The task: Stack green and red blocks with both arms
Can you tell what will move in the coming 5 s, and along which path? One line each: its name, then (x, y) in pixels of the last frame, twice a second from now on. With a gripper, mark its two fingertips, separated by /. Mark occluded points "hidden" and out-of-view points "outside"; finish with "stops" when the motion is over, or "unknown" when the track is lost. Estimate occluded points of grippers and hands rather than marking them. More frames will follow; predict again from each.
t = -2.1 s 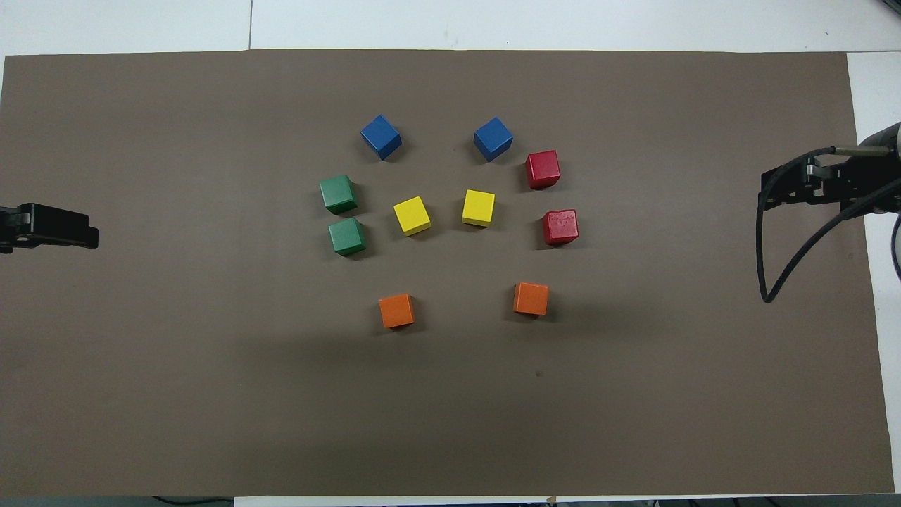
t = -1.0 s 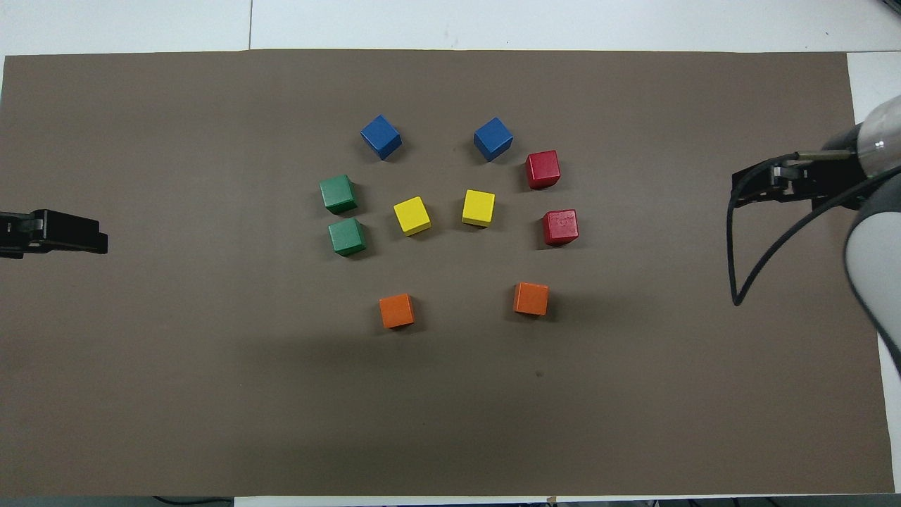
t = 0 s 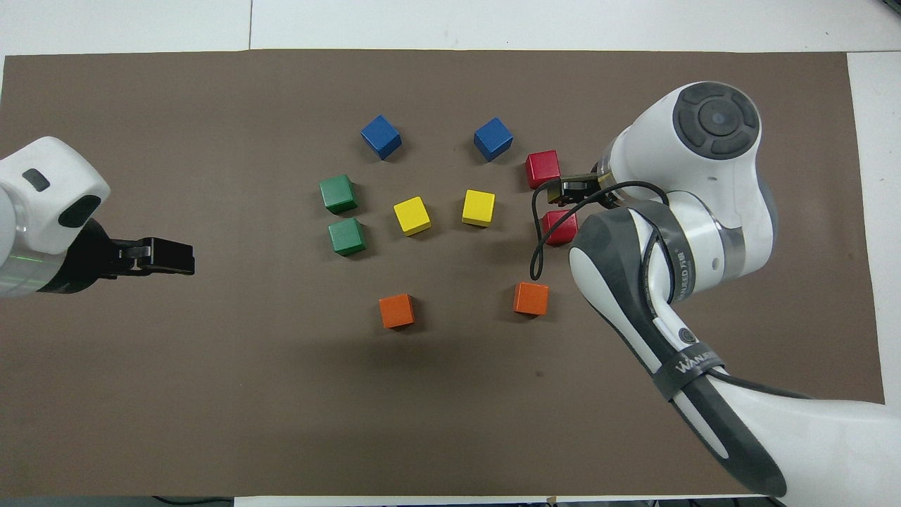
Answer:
green block: (346, 237) (346, 237) (346, 237) (346, 237) (346, 237) (346, 237) (347, 238) (348, 238) (339, 234) (206, 238) (108, 270)
red block: (560, 227) (560, 227) (560, 227) (566, 225) (623, 204) (704, 212) (703, 222) (706, 226) (712, 232) stops
robot's left gripper: (219, 259)/(151, 265) (315, 246)/(257, 254) (336, 232)/(285, 244) (343, 225)/(293, 242) (364, 226)/(318, 243) (370, 228)/(325, 245) (369, 227)/(328, 241) (361, 229)/(334, 237) (350, 227)/(323, 234) (204, 236)/(169, 238) (122, 268)/(90, 267)
robot's right gripper: (609, 206)/(555, 208) (603, 222)/(551, 225) (581, 222)/(533, 226) (572, 225)/(540, 228) (637, 202)/(607, 205) (722, 214)/(692, 218) (715, 221)/(686, 224) (718, 221)/(689, 226) (727, 228)/(699, 233) stops

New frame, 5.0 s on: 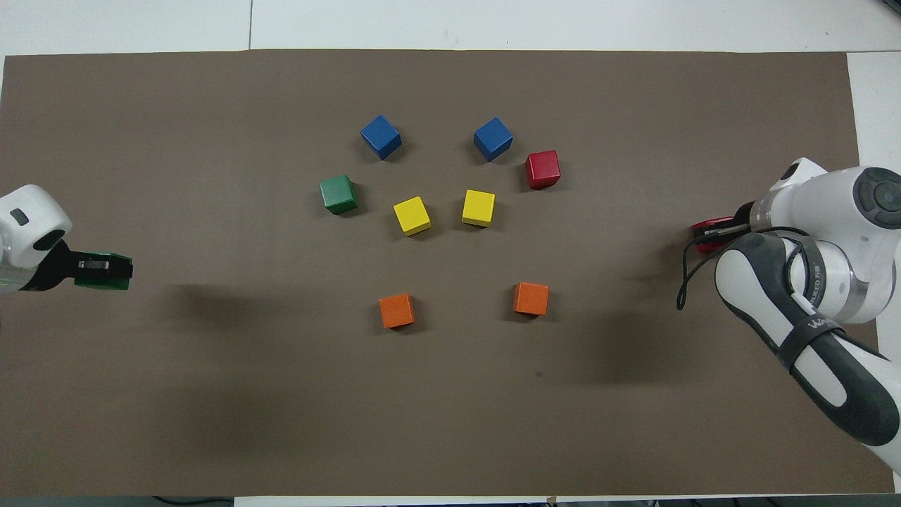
green block: (103, 272) (128, 276) (151, 276) (157, 281) stops
red block: (542, 169) (542, 169) (542, 169) (542, 169) (542, 169) (542, 169) (542, 169) (542, 169) (598, 180) (663, 194) (724, 206)
robot's left gripper: (123, 269)/(91, 268) (158, 275)/(128, 274) (168, 272)/(139, 271) (173, 276)/(144, 278) (175, 277)/(144, 279) (148, 240)/(93, 238) (264, 186)/(208, 199) (339, 178)/(289, 194) (351, 172)/(304, 189) (358, 185)/(314, 202) (352, 193)/(327, 201)
robot's right gripper: (726, 231)/(699, 236) (734, 230)/(695, 236) (768, 208)/(715, 217) (674, 169)/(614, 174) (607, 153)/(554, 157) (574, 151)/(522, 155) (568, 150)/(518, 153) (568, 161)/(520, 164) (556, 169)/(528, 171) (631, 169)/(600, 171) (737, 211)/(703, 216)

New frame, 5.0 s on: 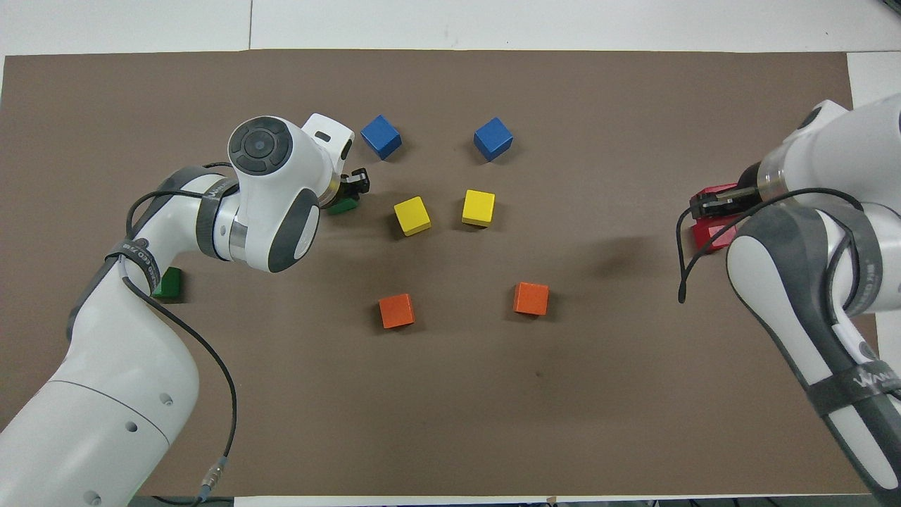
green block: (338, 196) (253, 199) (168, 202) (110, 243) (126, 271) (129, 275) (136, 277) stops
red block: (724, 206) (730, 211) (736, 216) (738, 218) (734, 216) (735, 218) (736, 223) (733, 227) stops
robot's left gripper: (352, 193)/(327, 201) (327, 183)/(299, 193) (160, 212)/(124, 216) (132, 254)/(98, 255) (148, 273)/(117, 274) (150, 276)/(120, 279) (156, 278)/(127, 281) (158, 277)/(128, 280) (159, 277)/(129, 280) (166, 278)/(115, 281) (133, 252)/(77, 252)
robot's right gripper: (732, 207)/(698, 211) (760, 219)/(728, 225) (749, 215)/(719, 222) (748, 217)/(719, 224) (743, 214)/(715, 221) (746, 217)/(717, 223) (747, 222)/(718, 228) (744, 227)/(715, 233) (742, 228)/(714, 234) (751, 227)/(708, 236) (763, 219)/(712, 230)

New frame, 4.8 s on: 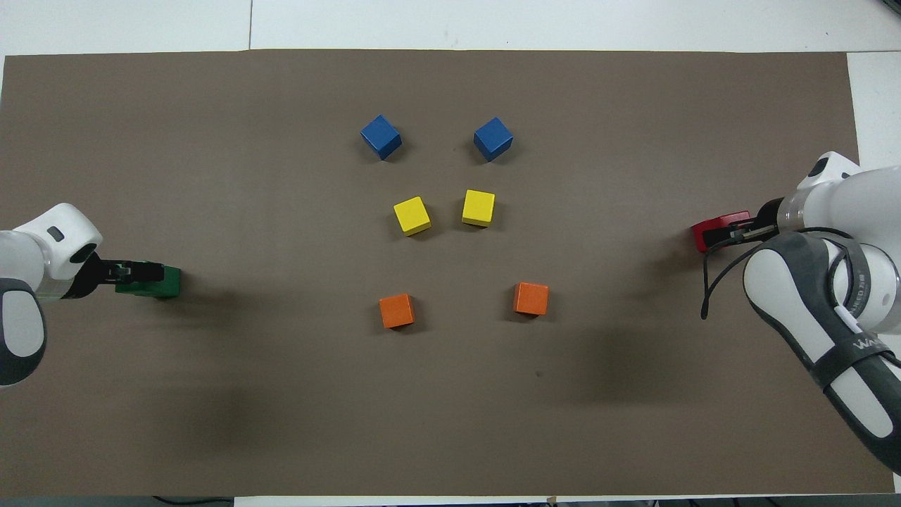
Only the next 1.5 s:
robot's left gripper: (148, 265)/(95, 265) (103, 233)/(41, 232) (69, 220)/outside (69, 233)/outside
robot's right gripper: (757, 225)/(707, 235) (792, 205)/(736, 216) (829, 218)/(764, 230) (861, 227)/(788, 233)

